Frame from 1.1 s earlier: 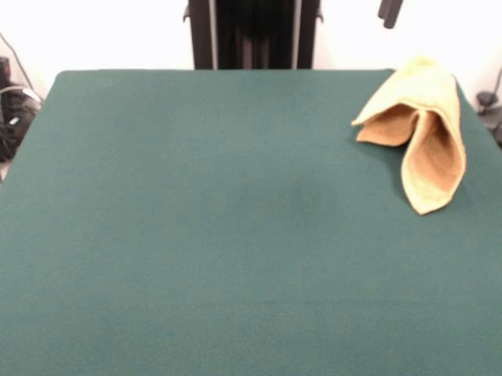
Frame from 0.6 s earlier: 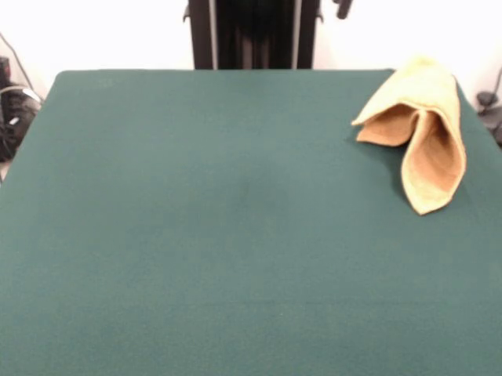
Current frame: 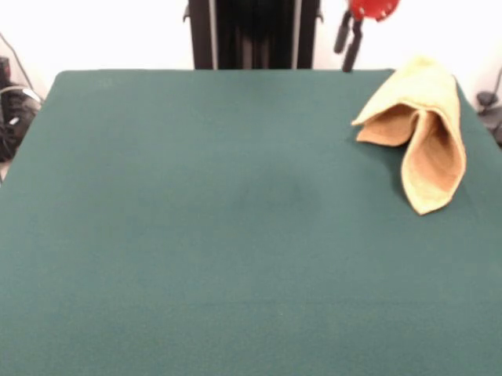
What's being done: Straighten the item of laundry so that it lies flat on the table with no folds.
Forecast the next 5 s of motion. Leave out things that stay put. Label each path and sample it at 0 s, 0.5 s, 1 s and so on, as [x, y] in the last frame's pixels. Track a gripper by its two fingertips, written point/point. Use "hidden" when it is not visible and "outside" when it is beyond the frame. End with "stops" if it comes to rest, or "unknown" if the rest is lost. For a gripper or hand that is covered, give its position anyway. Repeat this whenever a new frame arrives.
yellow cloth: [420, 129] [420, 129] [420, 129] [421, 130] [421, 130] [428, 129] [432, 129] [431, 129] [435, 132] [454, 131] [478, 131]
red gripper with black fingers: [337, 52]/[346, 70] [357, 80]/[368, 101] [354, 109]/[367, 131] [351, 127]/[364, 148] [353, 132]/[365, 154] [364, 117]/[375, 139] [380, 87]/[392, 107] [380, 86]/[392, 106] [398, 92]/[404, 109] [443, 89]/[449, 104] outside

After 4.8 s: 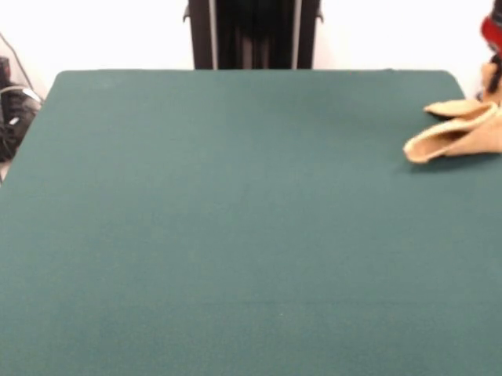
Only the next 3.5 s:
yellow cloth: [475, 128] [482, 135] hidden hidden hidden hidden hidden hidden
red gripper with black fingers: [484, 80]/[490, 93] outside [403, 139]/[420, 154] [372, 142]/[389, 157] [388, 117]/[411, 132] [368, 53]/[401, 63] outside outside

